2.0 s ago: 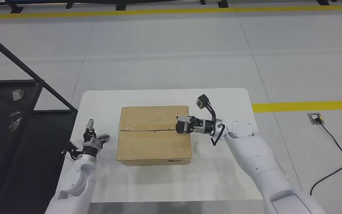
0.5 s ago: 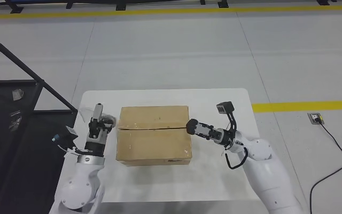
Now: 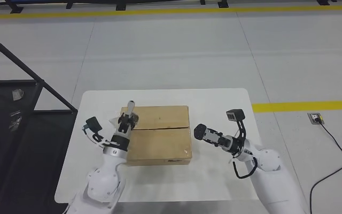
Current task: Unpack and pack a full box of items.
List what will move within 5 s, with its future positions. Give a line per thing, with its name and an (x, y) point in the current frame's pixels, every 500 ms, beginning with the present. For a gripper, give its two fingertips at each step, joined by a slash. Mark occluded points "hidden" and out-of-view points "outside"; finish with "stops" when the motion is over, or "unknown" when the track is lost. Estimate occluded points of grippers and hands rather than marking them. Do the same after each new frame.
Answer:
clear tape strip: (121, 121) (132, 124) (141, 125) (144, 125) stops
robot's left gripper: (131, 115)/(131, 102) (149, 119)/(158, 108) (161, 120)/(174, 109) (169, 122)/(182, 112) (120, 121)/(102, 116) (68, 147)/(38, 141) (78, 152)/(52, 145) (86, 153)/(63, 146) stops
robot's right gripper: (206, 136)/(195, 130) (212, 138)/(200, 132) (215, 138)/(203, 133) (218, 139)/(205, 133) (203, 129)/(199, 123) (177, 129)/(185, 118) (159, 126)/(179, 109) (153, 121)/(175, 97) (158, 116)/(170, 100) (158, 119)/(169, 104) (163, 114)/(170, 106)

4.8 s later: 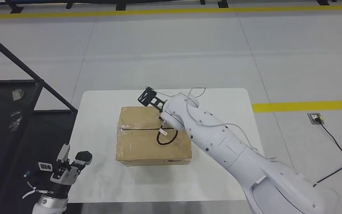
clear tape strip: (145, 125) (145, 125) (146, 125) (149, 127) (150, 127) stops
robot's left gripper: (87, 153)/(64, 146) (88, 153)/(65, 145) (88, 151)/(66, 142) (99, 140)/(76, 129) (116, 128)/(102, 112) (127, 127)/(118, 110) (130, 127)/(123, 109) (132, 128)/(126, 110) (131, 129)/(124, 112) (110, 135)/(93, 120) (113, 143)/(102, 128)
robot's right gripper: (160, 116)/(169, 105) (165, 112)/(170, 107) (161, 103)/(161, 103) (168, 114)/(168, 114) (172, 117)/(172, 116) (174, 119)/(174, 118) (174, 121)/(177, 119) (175, 120)/(190, 113) (165, 124)/(178, 113) (168, 120)/(169, 120) (170, 119)/(170, 119)

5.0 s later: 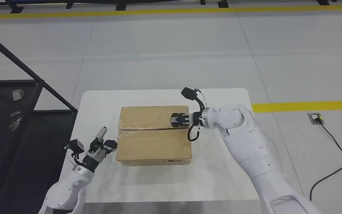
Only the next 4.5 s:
brown cardboard box: (154, 136) (160, 136) (165, 136) stops
clear tape strip: (153, 128) (159, 129) (163, 130) stops
robot's left gripper: (114, 143)/(103, 128) (121, 144)/(113, 130) (128, 147)/(121, 133) (129, 148)/(121, 134) (125, 146)/(115, 132) (125, 145)/(116, 130) (126, 144)/(116, 130) (124, 144)/(113, 130) (112, 144)/(96, 132) unknown
robot's right gripper: (169, 120)/(170, 120) (164, 126)/(164, 126) (150, 132)/(150, 132) (135, 140)/(135, 140) (153, 128)/(153, 128) (163, 123)/(164, 123) (175, 123)/(175, 123) (190, 119)/(190, 119) (200, 113)/(201, 113) unknown

